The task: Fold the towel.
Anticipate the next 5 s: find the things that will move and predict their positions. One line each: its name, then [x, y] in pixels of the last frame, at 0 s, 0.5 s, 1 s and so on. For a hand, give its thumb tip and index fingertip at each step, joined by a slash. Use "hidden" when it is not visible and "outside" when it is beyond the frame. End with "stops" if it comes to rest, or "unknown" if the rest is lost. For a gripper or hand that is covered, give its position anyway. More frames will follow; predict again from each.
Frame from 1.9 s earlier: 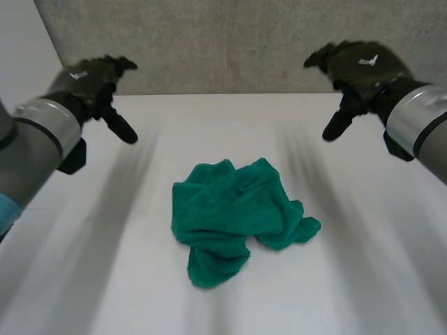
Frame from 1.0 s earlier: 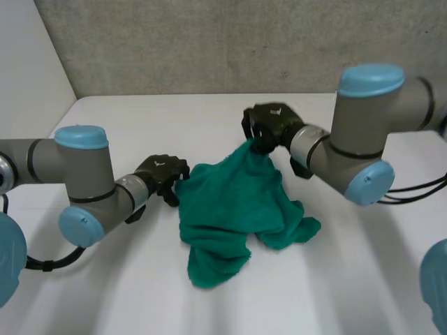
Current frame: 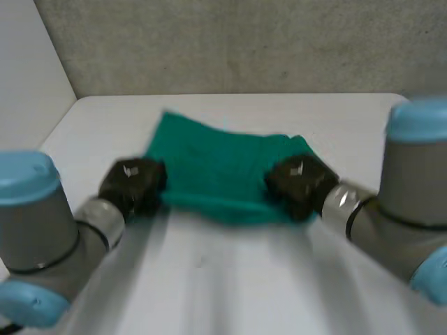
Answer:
green towel: [227, 173] [229, 193] [228, 198] [225, 198] [237, 190] [238, 191] [239, 191] [240, 190] [240, 191] [239, 198] [238, 206]
left hand: [156, 205]/[163, 188] [159, 229]/[166, 213] [161, 239]/[168, 221] [163, 243]/[170, 225] [135, 237]/[149, 179] [139, 239]/[150, 196] [144, 241]/[151, 214] [142, 216]/[147, 202] [140, 229]/[147, 208] [125, 213]/[133, 195] [110, 197]/[118, 182]
right hand: [288, 211]/[271, 193] [290, 204]/[258, 162] [285, 215]/[249, 184] [286, 181]/[270, 162] [374, 192]/[365, 172] [376, 194]/[367, 175] [379, 197]/[370, 177] [379, 200]/[369, 180] [379, 200]/[371, 181] [377, 195]/[366, 176] [375, 190]/[360, 171]

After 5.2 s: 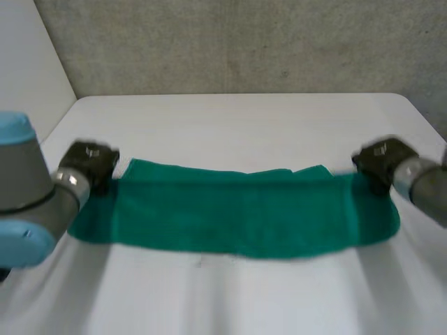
green towel: [237, 209] [237, 206] [236, 202] [243, 196] [249, 192] [246, 195] [298, 203] [287, 206] [258, 207] [228, 208] [225, 212]
left hand: [104, 191]/[112, 177] [101, 215]/[111, 200] [98, 240]/[110, 223] [120, 203]/[133, 180] [143, 164]/[157, 130] [143, 173]/[163, 124] [136, 177]/[158, 121] [136, 176]/[156, 118] [138, 175]/[156, 114] [139, 174]/[156, 110] [191, 198]/[203, 134]
right hand: [374, 188]/[358, 170] [375, 214]/[357, 195] [377, 240]/[355, 221] [369, 207]/[353, 185] [364, 177]/[354, 151] [380, 224]/[368, 190] outside outside outside [207, 218]/[189, 191] [244, 206]/[228, 160]

